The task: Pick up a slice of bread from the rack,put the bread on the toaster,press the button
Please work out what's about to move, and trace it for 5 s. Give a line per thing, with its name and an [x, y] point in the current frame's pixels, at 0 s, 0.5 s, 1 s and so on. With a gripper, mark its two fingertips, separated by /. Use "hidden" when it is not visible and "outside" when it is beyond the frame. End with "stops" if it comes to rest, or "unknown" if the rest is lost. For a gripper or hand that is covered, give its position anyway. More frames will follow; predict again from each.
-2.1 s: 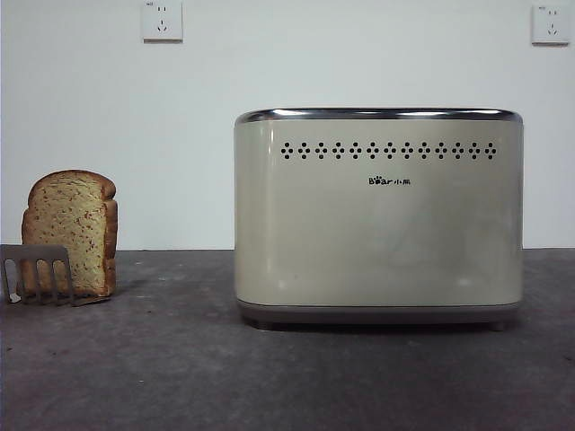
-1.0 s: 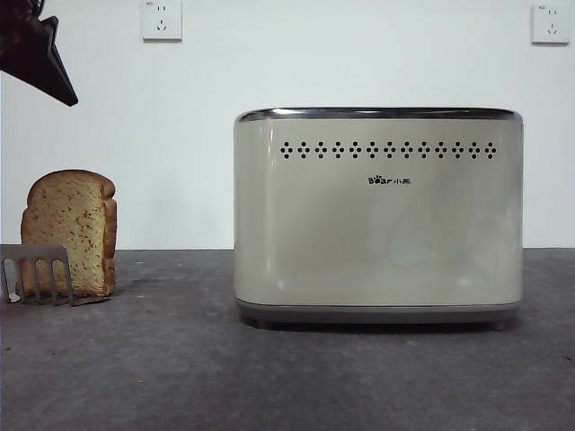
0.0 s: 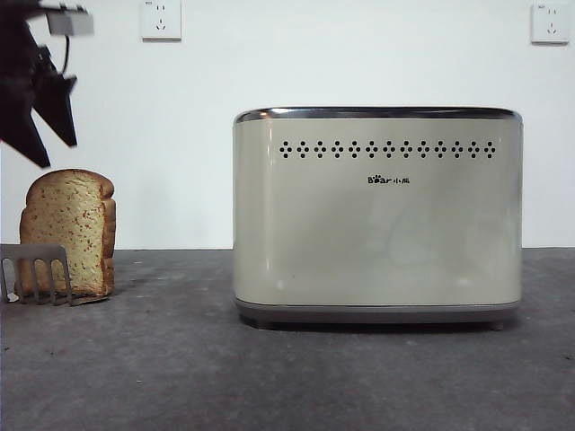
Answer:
slice of bread: [68, 233] [68, 233] [69, 234] [71, 225] [68, 184] [135, 46] [229, 0] [319, 5] [353, 29] [358, 72] [369, 113]
left gripper: [46, 166]/[73, 145] [43, 196]/[74, 176] [51, 196]/[78, 179] [64, 179]/[70, 174] [56, 136]/[63, 131] [86, 7]/[93, 4] outside outside outside [335, 32]/[338, 31] [348, 67]/[350, 66]

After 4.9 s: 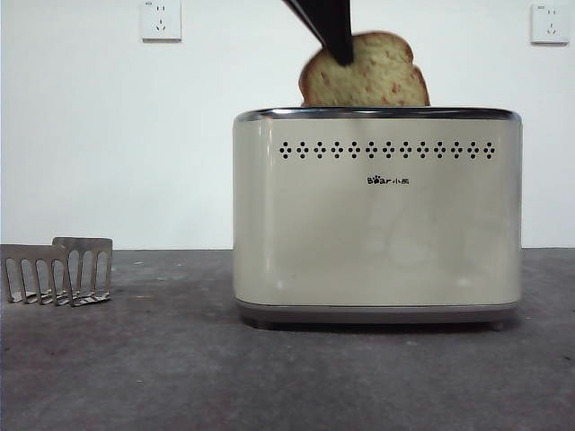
slice of bread: [367, 110] [374, 128] [386, 129] [386, 129] [386, 130] [386, 140] [387, 163] [388, 183] [388, 183] [388, 183] [388, 168]
left gripper: [346, 64]/[348, 62] [356, 82]/[358, 80] outside outside outside outside outside outside outside outside outside
right gripper: outside outside outside [555, 92]/[551, 88] [518, 165]/[513, 161] [514, 179]/[509, 173] [512, 200]/[507, 193] [512, 225]/[506, 217] [512, 225]/[506, 217] [512, 223]/[505, 216] [515, 198]/[509, 193]

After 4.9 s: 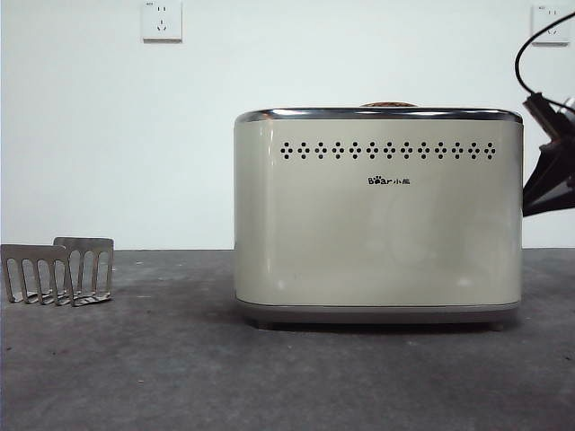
slice of bread: [388, 180] [386, 133] stops
right gripper: [514, 216]/[508, 210] [519, 145]/[514, 140] outside outside outside outside outside outside outside outside outside

